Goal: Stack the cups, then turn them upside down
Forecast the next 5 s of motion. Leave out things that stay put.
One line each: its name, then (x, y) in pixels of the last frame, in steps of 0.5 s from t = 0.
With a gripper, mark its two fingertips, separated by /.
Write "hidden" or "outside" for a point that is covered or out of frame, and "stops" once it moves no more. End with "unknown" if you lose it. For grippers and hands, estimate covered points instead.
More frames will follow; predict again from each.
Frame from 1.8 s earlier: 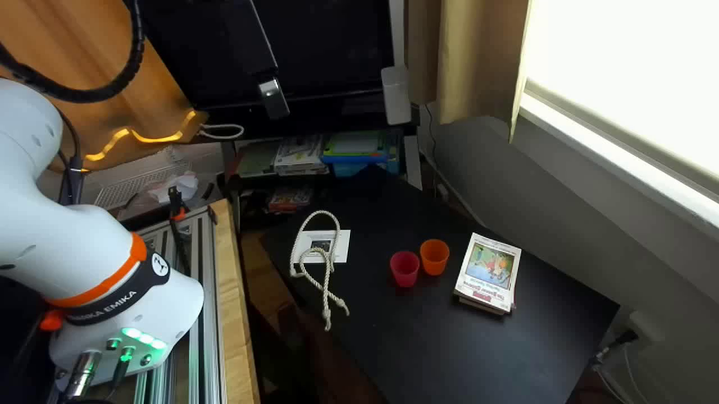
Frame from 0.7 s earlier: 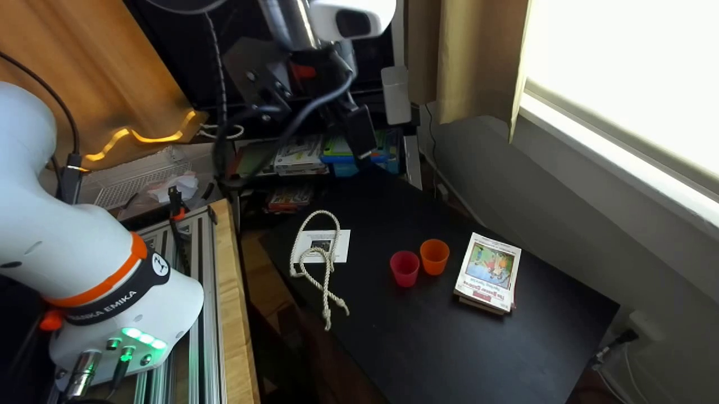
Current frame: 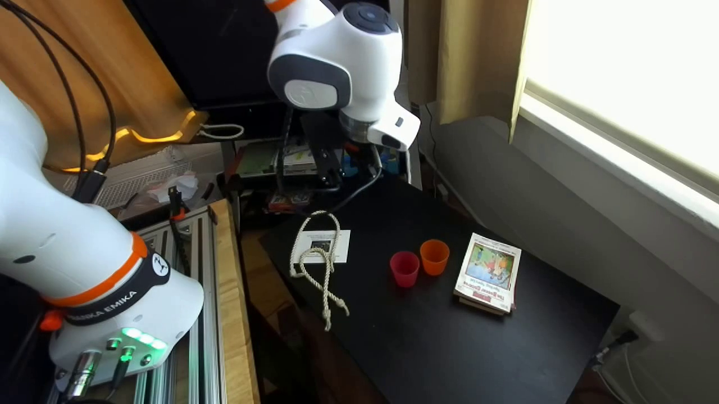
red cup: (404, 269) (404, 269) (404, 269) (404, 269) (404, 269) (404, 269) (404, 269) (404, 269) (408, 264) (423, 240) (427, 238)
gripper: (369, 197)/(355, 167) (377, 207)/(365, 177) (385, 253)/(380, 222) (387, 280)/(386, 249) (396, 280)/(396, 250) (400, 286)/(402, 260) (404, 282)/(405, 272) (405, 276)/(405, 275) (405, 272)/(405, 271) (420, 246)/(420, 245) (430, 237)/(430, 235)

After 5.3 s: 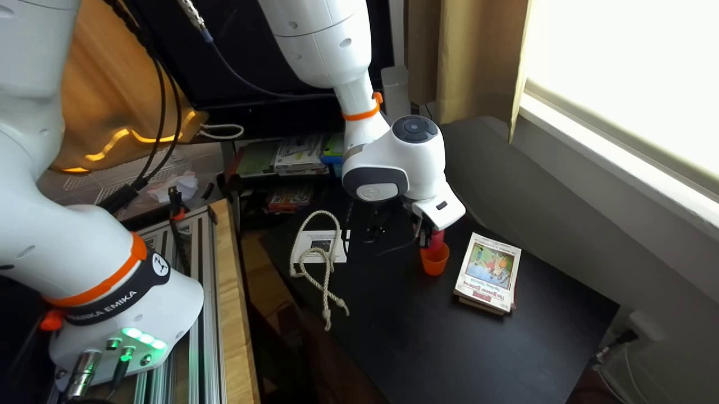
red cup: (430, 238) (432, 244) (434, 250) (435, 252) (434, 254) (434, 254) (432, 248) (431, 244) (436, 249) (443, 254) (443, 254)
gripper: (428, 242)/(428, 241) (429, 249)/(429, 248) (431, 255)/(431, 249) (430, 267)/(432, 244) (436, 275)/(438, 245) (439, 273)/(440, 258) (437, 260)/(437, 258) (431, 254)/(431, 252) (433, 254)/(433, 252) (444, 265)/(444, 263) (442, 274)/(443, 261)

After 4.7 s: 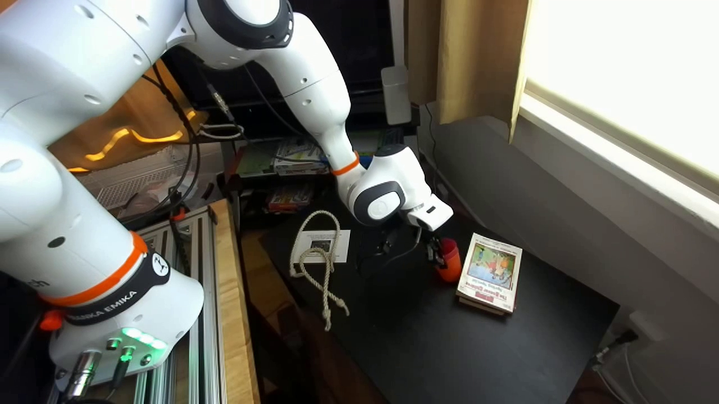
gripper: (444, 266)/(444, 263) (442, 276)/(442, 258) (431, 280)/(433, 256) (420, 281)/(424, 258) (409, 276)/(414, 253) (426, 252)/(426, 226) (439, 253)/(436, 227) (449, 257)/(445, 232) (452, 262)/(447, 237) (446, 268)/(443, 243) (438, 268)/(436, 246)

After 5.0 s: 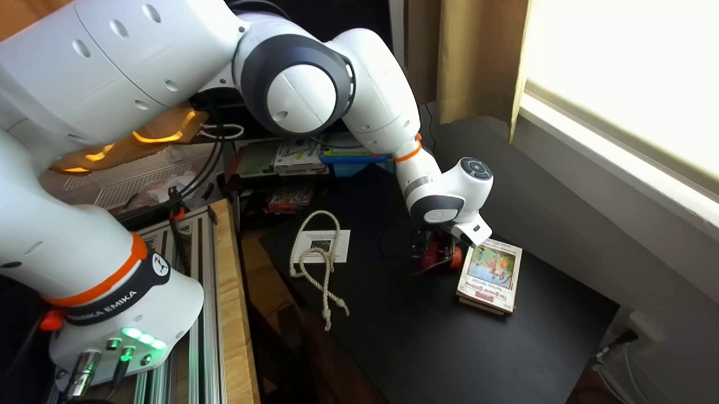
red cup: (435, 255) (433, 253) (426, 249) (421, 246) (422, 248) stops
orange cup: (444, 256) (442, 254) (435, 249) (429, 246) stops
gripper: (438, 268)/(436, 246) (436, 265)/(435, 244) (427, 254)/(427, 235) (426, 260)/(426, 236) (438, 262)/(437, 237) (441, 264)/(440, 240) (442, 268)/(440, 245) (443, 271)/(442, 250) (441, 273)/(442, 247) (439, 268)/(441, 252) (436, 267)/(444, 244)

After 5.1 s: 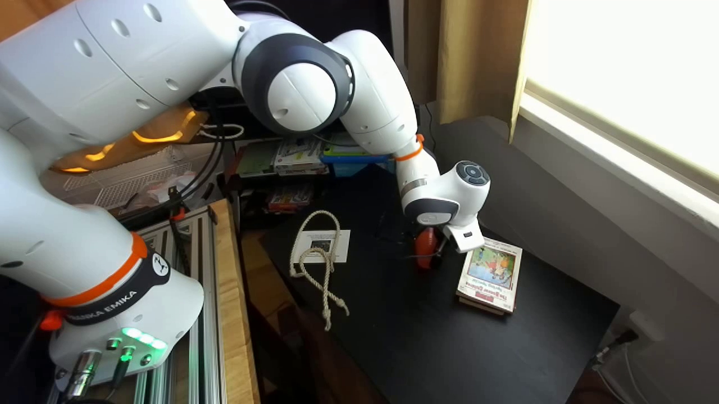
red cup: (426, 250) (423, 243) (424, 243) (426, 242) (428, 242) (431, 241) (433, 239) (431, 237) (429, 237) (426, 240) (424, 243)
gripper: (435, 267)/(444, 243) (429, 262)/(442, 240) (419, 255)/(438, 237) (420, 260)/(443, 245) (423, 269)/(447, 255) (428, 264)/(452, 250) (431, 251)/(455, 236) (424, 241)/(445, 225) (414, 242)/(433, 226) (420, 249)/(434, 230) (430, 258)/(437, 235)

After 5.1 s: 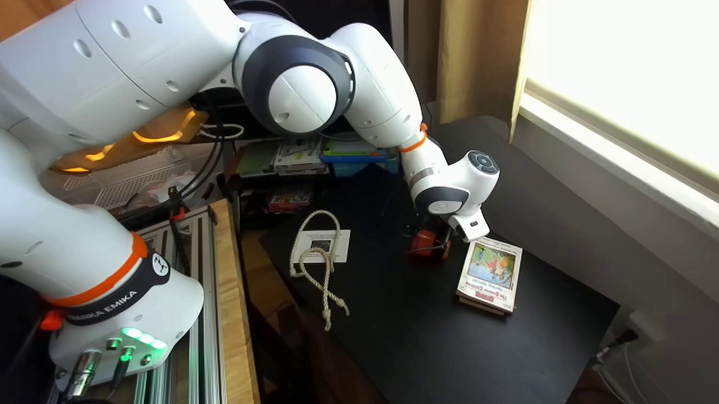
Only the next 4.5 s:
red cup: (424, 244) (426, 246) (429, 246) (429, 243) (428, 240) (427, 238) (427, 236) (435, 243) (445, 251) (447, 257)
orange cup: (431, 245) (432, 244) (433, 243) (433, 243) (435, 243) (434, 242) (434, 237) (444, 243) (456, 250) (457, 254)
gripper: (433, 259)/(439, 236) (444, 263)/(448, 240) (444, 262)/(448, 243) (437, 262)/(447, 240) (430, 257)/(445, 238) (431, 254)/(442, 239) (432, 247)/(441, 231) (443, 251)/(450, 234) (456, 259)/(463, 241) (457, 265)/(463, 247)

